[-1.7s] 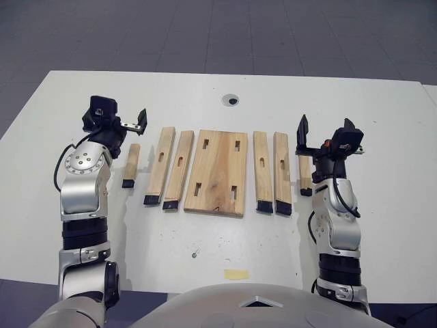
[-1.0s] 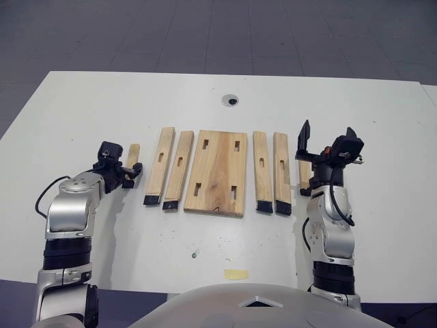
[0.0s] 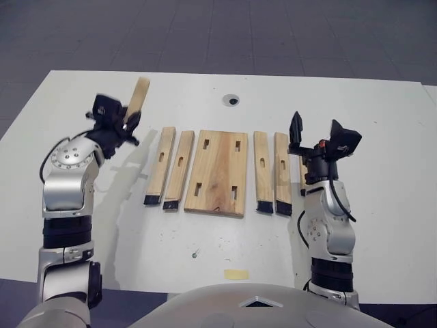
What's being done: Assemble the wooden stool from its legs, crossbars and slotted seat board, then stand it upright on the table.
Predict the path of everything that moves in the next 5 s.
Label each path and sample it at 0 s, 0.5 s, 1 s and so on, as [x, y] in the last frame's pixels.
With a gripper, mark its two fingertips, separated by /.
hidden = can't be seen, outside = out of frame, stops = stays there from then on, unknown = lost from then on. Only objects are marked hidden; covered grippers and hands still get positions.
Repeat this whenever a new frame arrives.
short wooden crossbar: [136, 103] [207, 116] [246, 125] [263, 130] [281, 136] [284, 144] [288, 148] [293, 147] [295, 146] [296, 143] [291, 143]
slotted wooden leg: [262, 172] [262, 172] [262, 172] [262, 172] [262, 172] [263, 172] [266, 172] [274, 171] [282, 170] stops
slotted wooden leg: [282, 174] [282, 174] [282, 174] [282, 174] [282, 174] [282, 174] [283, 174] [290, 173] [298, 172] stops
left gripper: [124, 108]/[140, 111] [196, 118]/[207, 128] [205, 110]/[220, 122] [173, 88]/[198, 101] [141, 67]/[176, 80] [131, 69]/[173, 82] [134, 79]/[179, 93] stops
right gripper: [297, 111]/[334, 120] [252, 103]/[269, 111] [248, 103]/[256, 112] [272, 110]/[277, 118] [295, 116]/[299, 125] [297, 124]/[303, 130] [300, 129]/[306, 133] [301, 128]/[310, 133] [298, 127]/[311, 131] [300, 123]/[312, 128] [302, 97]/[325, 99]

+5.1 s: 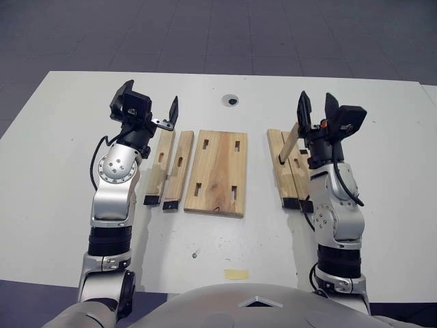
short wooden crossbar: [290, 143] [290, 143] [291, 144] [289, 144] [288, 144] [291, 144] [288, 144] [284, 144] [288, 116] [274, 99] [244, 101]
slotted wooden leg: [282, 168] [282, 168] [282, 168] [282, 168] [282, 168] [282, 168] [281, 169] [278, 168] [276, 140] [254, 116] [218, 107]
left gripper: [133, 80]/[177, 96] [136, 79]/[179, 95] [137, 80]/[180, 97] [138, 81]/[180, 98] [135, 91]/[176, 106] [134, 93]/[176, 108] [135, 93]/[177, 108] [137, 94]/[178, 109] [151, 94]/[189, 101] [177, 83]/[202, 79] [203, 63]/[214, 51]
right gripper: [303, 91]/[328, 92] [303, 26]/[349, 26] [280, 66]/[325, 61] [274, 77]/[321, 67] [265, 145]/[303, 139] [261, 176]/[297, 170] [263, 183]/[294, 175] [268, 183]/[292, 176] [271, 159]/[292, 153] [256, 142]/[277, 133] [231, 141]/[251, 126]

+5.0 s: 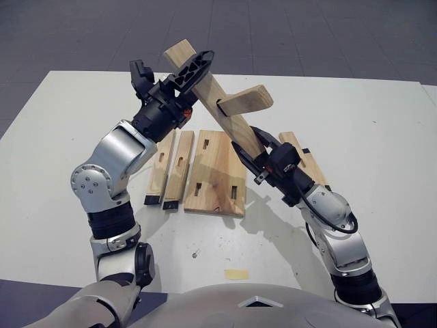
short wooden crossbar: [244, 101] [244, 101] [232, 96] [177, 96] [170, 114] [163, 141] [158, 137] [160, 139] [167, 144] [181, 156] [196, 168]
slotted wooden seat board: [218, 173] [218, 173] [218, 173] [218, 173] [209, 172] [209, 172] [209, 172] [209, 172] [209, 173] [209, 173] [212, 172]
slotted wooden leg: [218, 107] [217, 108] [205, 106] [154, 107] [145, 119] [139, 147] [133, 143] [135, 146] [139, 143] [147, 147] [160, 152]
left gripper: [203, 63]/[214, 51] [196, 63]/[207, 52] [178, 62]/[187, 52] [123, 70]/[128, 59] [119, 85]/[124, 75] [115, 118]/[119, 109] [109, 114]/[113, 105] [111, 116]/[115, 107] [114, 110]/[123, 104] [123, 115]/[139, 112] [138, 125]/[158, 123]
right gripper: [231, 141]/[251, 126] [230, 144]/[249, 129] [233, 156]/[254, 140] [251, 202]/[274, 177] [234, 193]/[259, 167] [259, 180]/[290, 161] [259, 176]/[290, 158] [259, 177]/[291, 159] [258, 175]/[290, 157] [258, 173]/[290, 154] [256, 168]/[288, 149]

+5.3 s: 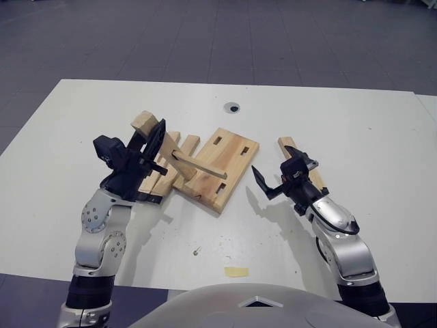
short wooden crossbar: [199, 165] [185, 163] [176, 157] [175, 146] [184, 157] [181, 156] [181, 156] [191, 157] [207, 138] [230, 141] [253, 150]
slotted wooden leg: [156, 166] [150, 162] [146, 159] stops
slotted wooden leg: [173, 169] [168, 166] [165, 163] stops
slotted wooden seat board: [217, 170] [215, 171] [215, 168] [221, 161] [240, 133] [239, 133] [238, 133] [242, 130] [244, 140] [244, 147] [245, 154]
slotted wooden leg: [165, 148] [156, 140] [150, 137] [149, 142] [184, 175] [183, 174] [183, 174] [192, 175] [183, 149] [195, 142] [213, 141]
left gripper: [144, 123]/[165, 119] [126, 67]/[151, 75] [105, 43]/[137, 57] [80, 66]/[122, 79] [135, 119]/[164, 126] [120, 126]/[151, 134] [119, 129]/[150, 137] [124, 133]/[155, 141] [125, 136]/[156, 144] [126, 138]/[156, 146] [127, 140]/[157, 149]
right gripper: [252, 165]/[284, 146] [248, 166]/[280, 147] [246, 167]/[277, 149] [247, 171]/[278, 152] [244, 176]/[275, 156] [240, 152]/[269, 133] [237, 140]/[263, 137] [243, 145]/[261, 148] [247, 159]/[260, 166] [251, 168]/[262, 175] [256, 175]/[265, 181]

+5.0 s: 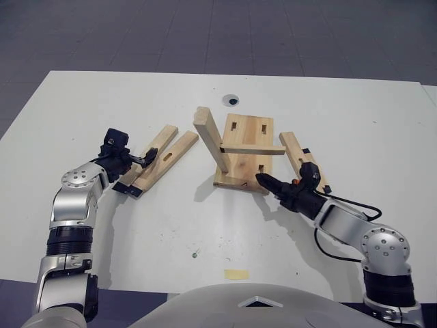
slotted wooden leg: [145, 159] [145, 158] [144, 158] [146, 145] [175, 110] [244, 71] [256, 71] [265, 70] [282, 67] [361, 84] [343, 96]
left gripper: [127, 140]/[157, 149] [130, 139]/[158, 150] [135, 150]/[152, 168] [127, 158]/[140, 170] [148, 131]/[161, 142] [200, 98]/[212, 117] [211, 99]/[222, 119] [202, 94]/[215, 115] [186, 82]/[203, 105] [171, 89]/[176, 116] [212, 127]/[217, 161]
right gripper: [256, 175]/[265, 181] [264, 156]/[290, 154] [269, 156]/[296, 154] [286, 150]/[314, 155] [292, 113]/[318, 123] [269, 42]/[286, 52] [269, 21]/[280, 35] [289, 22]/[296, 36] [313, 27]/[319, 41] [397, 51]/[399, 63] [371, 64]/[374, 74]

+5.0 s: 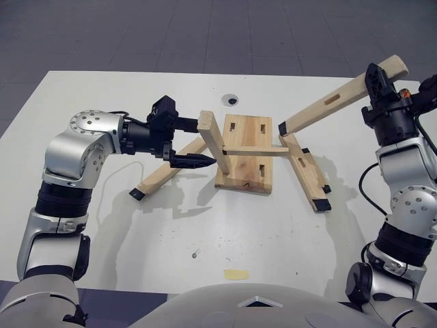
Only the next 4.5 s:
short wooden crossbar: [256, 151] [260, 147] [264, 143] [265, 128] [269, 125] [267, 125] [265, 125] stops
slotted wooden leg: [343, 96] [342, 96] [341, 96] [324, 98] [306, 110] [303, 109] [300, 107] [297, 106] stops
slotted wooden seat board: [245, 154] [248, 151] [250, 148] [244, 139] [244, 137] stops
slotted wooden leg: [215, 143] [220, 141] [225, 139] [231, 133] stops
left gripper: [212, 127]/[217, 161] [218, 125]/[224, 152] [224, 123]/[231, 143] [228, 116]/[239, 136] [232, 114]/[244, 133] stops
right gripper: [371, 64]/[374, 74] [364, 64]/[373, 73] [357, 64]/[372, 71] [331, 68]/[352, 74] [308, 83]/[328, 87] [304, 82]/[325, 87] [299, 81]/[321, 86] [295, 81]/[317, 86] [292, 81]/[315, 86] [292, 80]/[315, 83]

